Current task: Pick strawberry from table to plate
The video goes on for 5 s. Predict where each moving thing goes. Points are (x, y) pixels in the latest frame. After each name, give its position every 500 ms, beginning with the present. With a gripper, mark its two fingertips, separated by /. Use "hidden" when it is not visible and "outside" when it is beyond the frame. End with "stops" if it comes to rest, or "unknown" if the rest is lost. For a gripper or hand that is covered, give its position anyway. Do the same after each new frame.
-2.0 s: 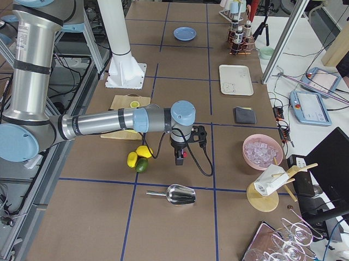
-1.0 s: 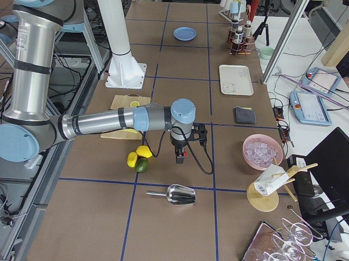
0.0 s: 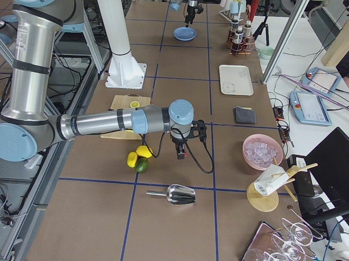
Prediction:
blue plate: (185, 34) (185, 35) (188, 40) (191, 46) (188, 62) (184, 77) stops
robot's left gripper: (190, 24)/(186, 27) (188, 29)/(184, 31) (187, 32)/(186, 32) (192, 38)/(192, 38) (185, 61)/(185, 61) (183, 70)/(183, 71) (183, 70)/(183, 71) (187, 65)/(188, 67) (188, 64)/(189, 66) (189, 63)/(190, 65) (195, 58)/(196, 60)
robot's right gripper: (177, 137)/(180, 155) (177, 137)/(180, 155) (177, 137)/(180, 155) (177, 136)/(179, 154) (177, 136)/(179, 154) (177, 136)/(179, 153) (177, 133)/(179, 151) (174, 134)/(175, 150) (179, 145)/(180, 160) (181, 147)/(180, 161) (182, 147)/(182, 160)

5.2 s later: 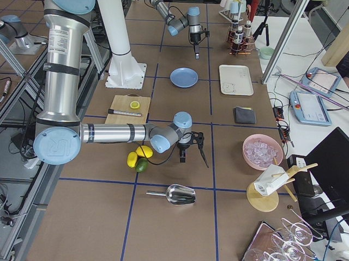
robot's left gripper: (196, 58)/(196, 60) (197, 55)/(198, 57) (201, 42)/(201, 44) (201, 20)/(198, 24) (198, 9)/(195, 13) (198, 8)/(194, 12) (199, 7)/(195, 12) (199, 7)/(195, 11) (199, 6)/(195, 11) (199, 6)/(195, 11) (199, 2)/(194, 7)
robot's right gripper: (183, 148)/(183, 161) (184, 152)/(184, 157) (188, 131)/(188, 136) (188, 93)/(186, 97) (180, 72)/(179, 76) (181, 73)/(180, 76) (182, 76)/(180, 79) (182, 76)/(180, 79) (182, 77)/(180, 80) (185, 73)/(182, 79) (192, 73)/(187, 83)

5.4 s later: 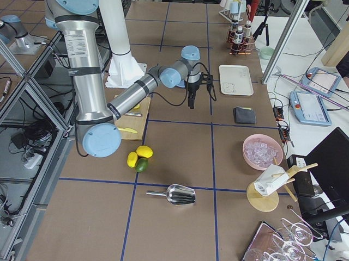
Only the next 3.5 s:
robot's right gripper: (194, 96)/(192, 108) (187, 134)/(189, 149) (179, 142)/(180, 159) (180, 145)/(181, 162) (182, 149)/(183, 167) (185, 150)/(186, 167) (188, 150)/(189, 167) (189, 151)/(190, 168)

